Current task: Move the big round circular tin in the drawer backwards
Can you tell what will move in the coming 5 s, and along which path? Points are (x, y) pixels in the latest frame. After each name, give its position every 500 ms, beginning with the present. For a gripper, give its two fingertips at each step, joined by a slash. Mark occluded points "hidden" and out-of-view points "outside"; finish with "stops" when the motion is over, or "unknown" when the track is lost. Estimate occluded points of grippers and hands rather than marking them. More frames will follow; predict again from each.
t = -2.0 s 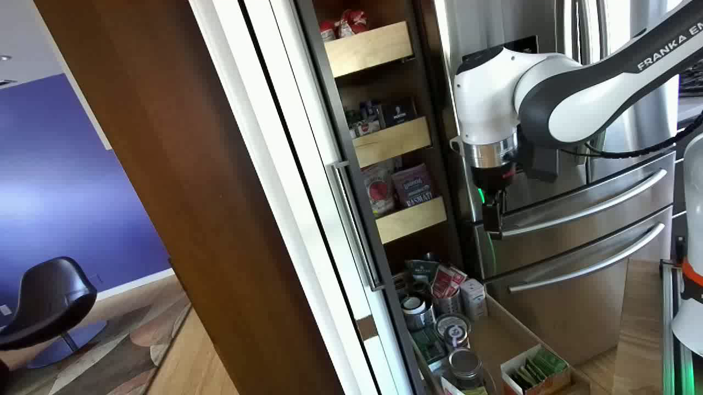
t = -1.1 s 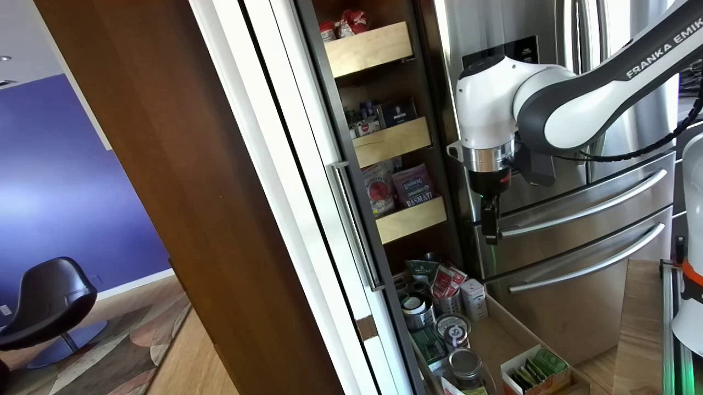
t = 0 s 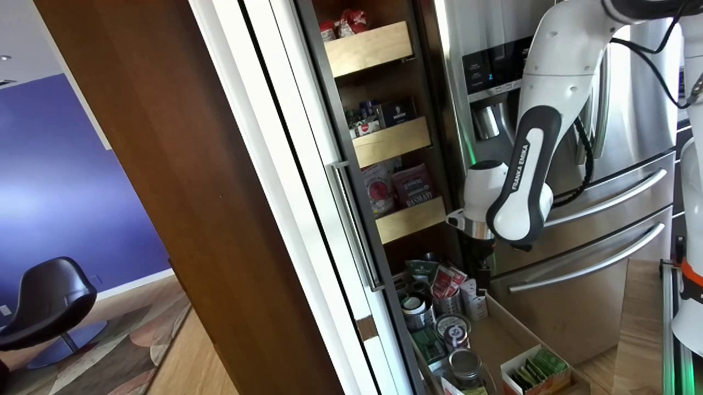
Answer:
gripper: (473, 273)/(480, 294) (485, 294)/(495, 315) (484, 294)/(494, 315) (491, 296)/(497, 314) (496, 300)/(489, 314) (500, 303)/(489, 316) (502, 303)/(481, 313) (496, 309)/(472, 317) (488, 315)/(463, 323) (478, 322)/(462, 328) (472, 323)/(469, 325)

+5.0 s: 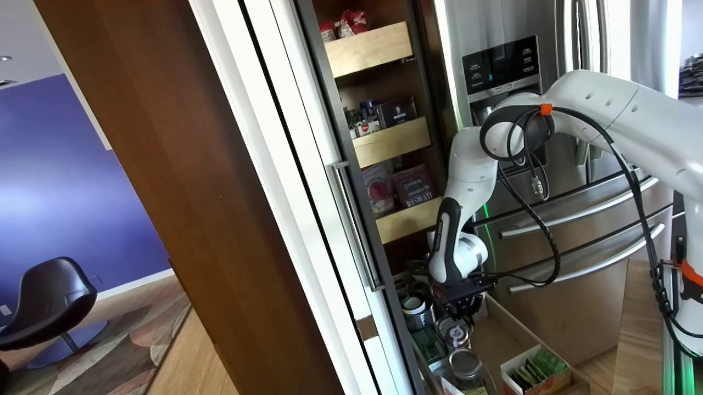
big round metal tin: (453, 330) (466, 335) (484, 338) (488, 340) (494, 352) (509, 366) (515, 371) stops
wooden drawer with tins and tea packets: (481, 343) (486, 349) (490, 355) stops
gripper: (472, 323)/(469, 325) (482, 325)/(479, 327) (498, 323)/(495, 325) (494, 320)/(493, 323) (490, 330)/(490, 333) (501, 340)/(502, 342) (504, 346)/(506, 349) (504, 351)/(506, 353) (506, 333)/(510, 341) (500, 293)/(496, 310) (507, 271)/(492, 288)

